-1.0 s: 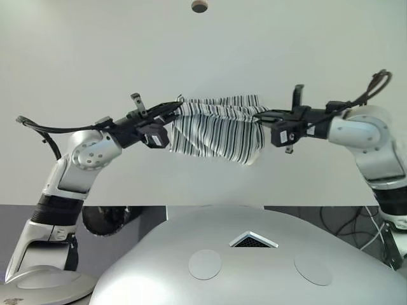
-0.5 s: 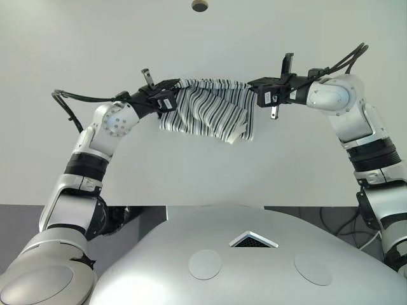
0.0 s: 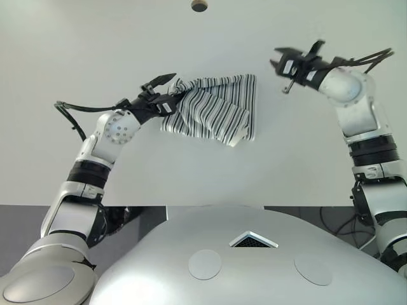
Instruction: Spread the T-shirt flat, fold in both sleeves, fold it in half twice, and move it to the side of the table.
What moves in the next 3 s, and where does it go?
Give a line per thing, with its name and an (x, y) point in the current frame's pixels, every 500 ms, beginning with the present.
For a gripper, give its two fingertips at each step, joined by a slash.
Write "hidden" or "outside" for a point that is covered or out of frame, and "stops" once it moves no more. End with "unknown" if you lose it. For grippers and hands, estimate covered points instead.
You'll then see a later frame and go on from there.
striped T-shirt: (211, 108) (209, 106) (213, 97) (218, 88) (277, 57) (396, 77) (387, 62)
left gripper: (176, 73)/(187, 91) (158, 57)/(176, 69) (172, 74)/(185, 88) (185, 92)/(195, 107) (193, 90)/(208, 109) (141, 65)/(166, 81) (112, 27)/(143, 42)
right gripper: (270, 60)/(274, 49) (229, 119)/(230, 109) (235, 104)/(236, 95) (240, 88)/(241, 81) (294, 56)/(296, 52) outside outside

